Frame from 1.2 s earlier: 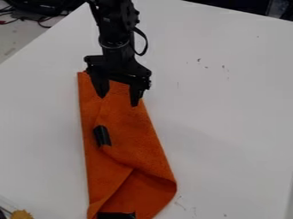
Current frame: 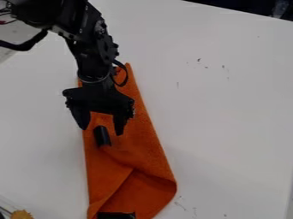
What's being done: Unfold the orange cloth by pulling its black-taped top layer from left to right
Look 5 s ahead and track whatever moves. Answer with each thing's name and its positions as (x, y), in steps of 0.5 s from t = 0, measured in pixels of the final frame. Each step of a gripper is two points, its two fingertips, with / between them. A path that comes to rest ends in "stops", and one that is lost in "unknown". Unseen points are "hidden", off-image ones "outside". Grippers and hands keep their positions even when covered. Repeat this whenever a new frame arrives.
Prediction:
orange cloth with black tape: (122, 151) (122, 151) (122, 151) (122, 151) (121, 151) (122, 150) (130, 143) (140, 135) (152, 130) (168, 129) (185, 127)
black robot gripper: (84, 129)/(119, 135) (87, 137)/(121, 143) (89, 142)/(121, 148) (90, 143)/(117, 147) (96, 141)/(111, 144) (108, 131)/(118, 134) (135, 124)/(144, 127) (164, 119)/(174, 123) (185, 115)/(199, 120) (196, 112)/(220, 119) (206, 109)/(240, 117)

